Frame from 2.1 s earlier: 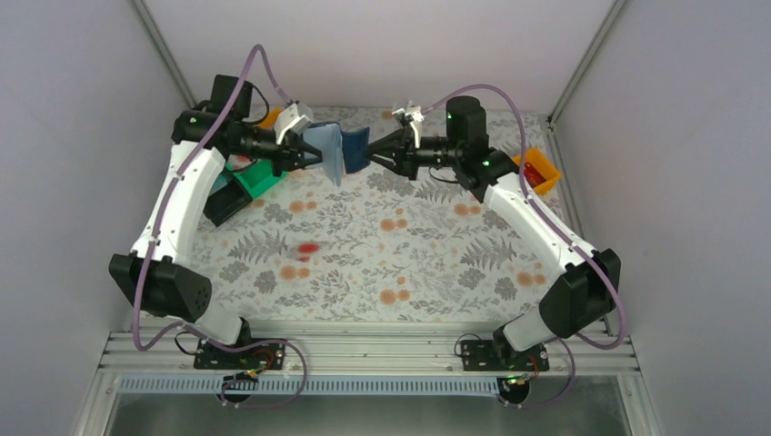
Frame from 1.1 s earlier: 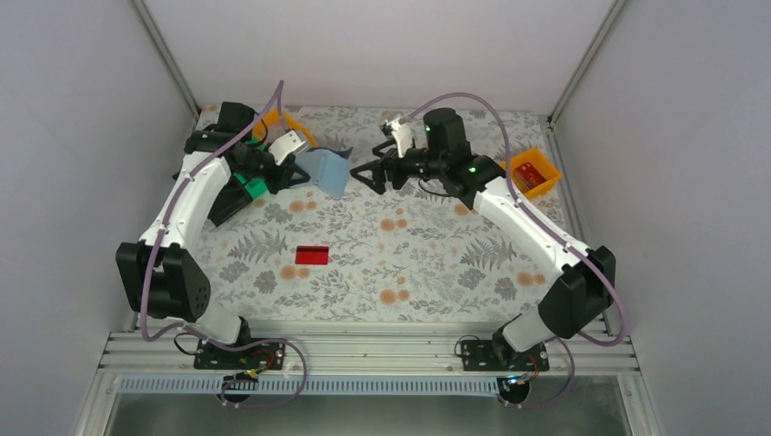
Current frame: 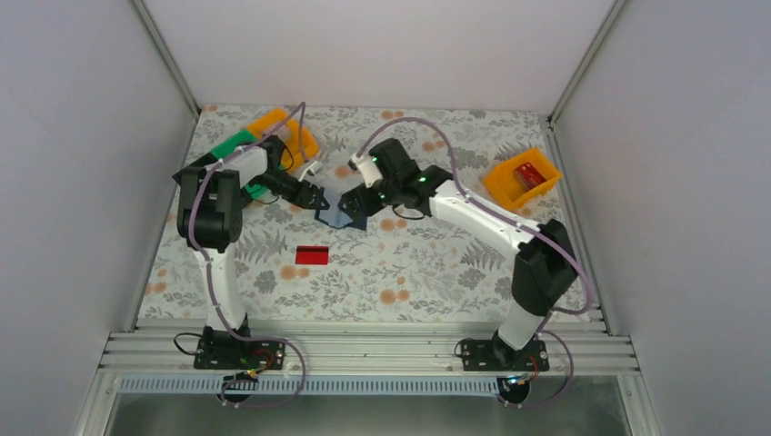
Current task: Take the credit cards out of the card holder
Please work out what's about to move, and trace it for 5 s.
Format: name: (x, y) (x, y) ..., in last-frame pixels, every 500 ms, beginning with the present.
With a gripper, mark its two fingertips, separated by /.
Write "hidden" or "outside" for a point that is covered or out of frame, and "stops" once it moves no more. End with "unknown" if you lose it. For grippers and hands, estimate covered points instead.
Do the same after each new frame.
red credit card: (312, 255) (312, 255) (312, 255) (312, 255) (312, 255) (340, 264) (363, 271) (363, 271) (364, 272) (395, 253) (413, 247)
robot's left gripper: (322, 204)/(329, 207) (268, 177)/(284, 186) (262, 197)/(279, 206) (268, 215)/(279, 224) (278, 257)/(284, 267) (330, 252)/(332, 261) (351, 209)/(353, 220) (241, 133)/(275, 156) (219, 108)/(259, 113) stops
robot's right gripper: (339, 207)/(367, 190) (296, 269)/(317, 242) (302, 264)/(315, 245) (336, 256)/(350, 244) (351, 251)/(369, 243) (381, 201)/(403, 200) (402, 194)/(429, 194) (353, 273)/(386, 263) (356, 281)/(381, 274) (400, 261)/(420, 262) (405, 230)/(417, 230)

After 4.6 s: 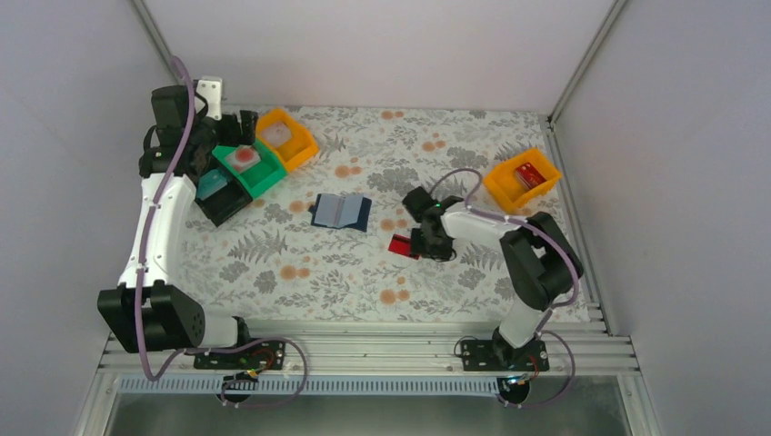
red credit card: (405, 247) (416, 246) (427, 246) (446, 247) (465, 248) (468, 250) (495, 253) (504, 254) hidden hidden (525, 259)
robot's right gripper: (417, 254)/(436, 257) (378, 223)/(380, 223) (402, 242)/(402, 242) (456, 253)/(457, 253) (435, 230)/(436, 231) (450, 242)/(450, 242) (499, 249)/(499, 249) (497, 243)/(498, 243) (484, 256)/(485, 256) (504, 245)/(505, 245) (531, 247)/(532, 247)

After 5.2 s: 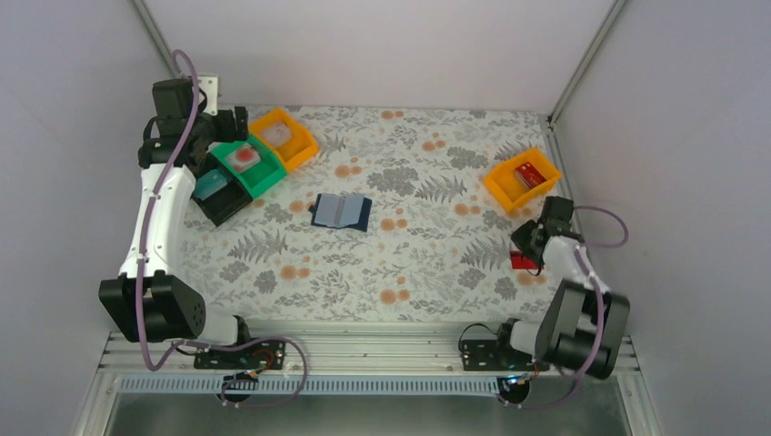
red credit card: (526, 260) hidden hidden hidden hidden (533, 263) (537, 273) hidden hidden (545, 278) (543, 280)
robot's left gripper: (203, 110)/(246, 112) (203, 111)/(246, 113) (204, 111)/(246, 113) (199, 112)/(242, 115) (181, 109)/(228, 113) (177, 109)/(224, 113) (172, 104)/(221, 109) (169, 109)/(218, 113) (161, 105)/(212, 108) stops
robot's right gripper: (524, 244)/(524, 245) (507, 261)/(507, 261) (513, 253)/(513, 254) (515, 258)/(515, 259) (510, 254)/(510, 254) (535, 255)/(535, 255) (542, 256)/(543, 256) (512, 266)/(512, 267) (528, 266)/(529, 268) (553, 275)/(554, 276) (542, 274)/(543, 278)

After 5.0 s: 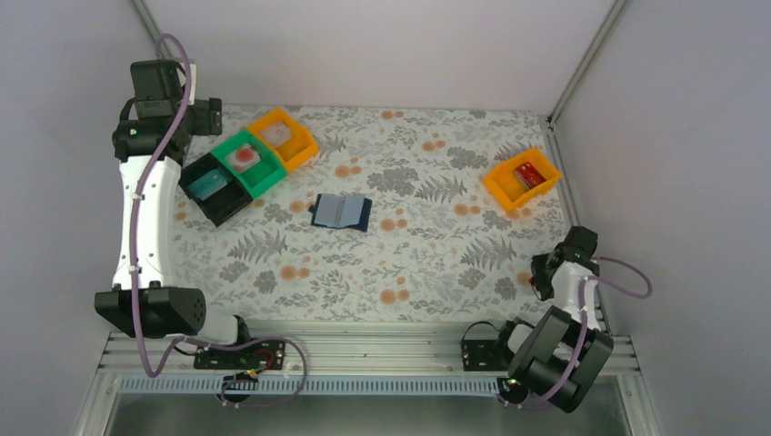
red credit card: (543, 281) (547, 273) (551, 265) (557, 249) (559, 241) (559, 240) (560, 239) (562, 238) (564, 238) (569, 240) (575, 244)
robot's right gripper: (540, 276)/(541, 281) (537, 289)/(537, 294) (545, 275)/(545, 279) (555, 260)/(555, 263) (562, 255)/(562, 256) (546, 244)/(546, 244) (553, 234)/(553, 235) (555, 233)/(556, 234) (558, 231)/(559, 232) (566, 235)/(567, 237) (568, 238)/(569, 240)

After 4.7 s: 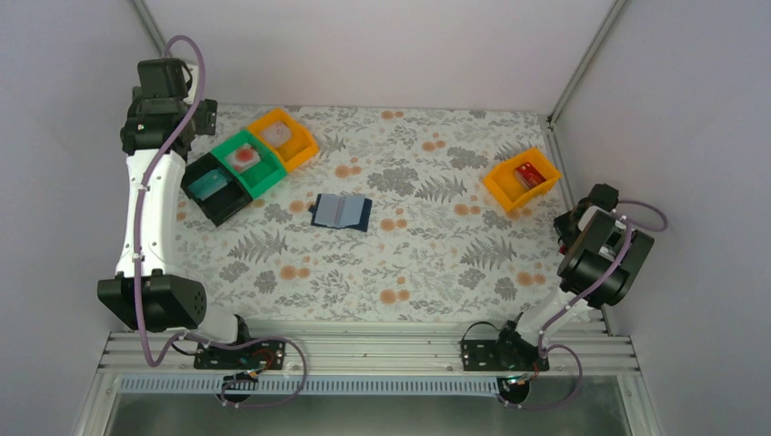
robot's left gripper: (149, 100)/(200, 108) (148, 100)/(199, 108) (153, 110)/(203, 119) (154, 111)/(204, 121) (156, 111)/(205, 122) (156, 110)/(205, 121) (156, 107)/(205, 119) (155, 107)/(204, 119) (168, 108)/(215, 121) (173, 110)/(220, 124) (175, 114)/(221, 128)
robot's right gripper: (566, 236)/(567, 238) (573, 235)/(575, 239) (580, 236)/(592, 270) (574, 243)/(586, 275) (574, 242)/(587, 274) (575, 244)/(588, 274) (576, 246)/(587, 272) (577, 247)/(586, 269) (579, 228)/(590, 250) (573, 228)/(590, 259) (572, 233)/(589, 263)

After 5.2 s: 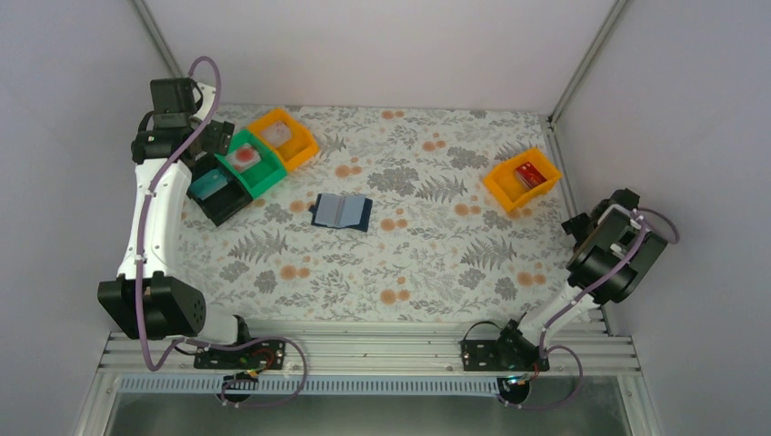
robot's right gripper: (572, 235)/(590, 265) (572, 237)/(588, 268) (572, 240)/(587, 268) (574, 243)/(587, 271) (575, 246)/(588, 274) (577, 246)/(589, 273) (577, 248)/(590, 276) stops

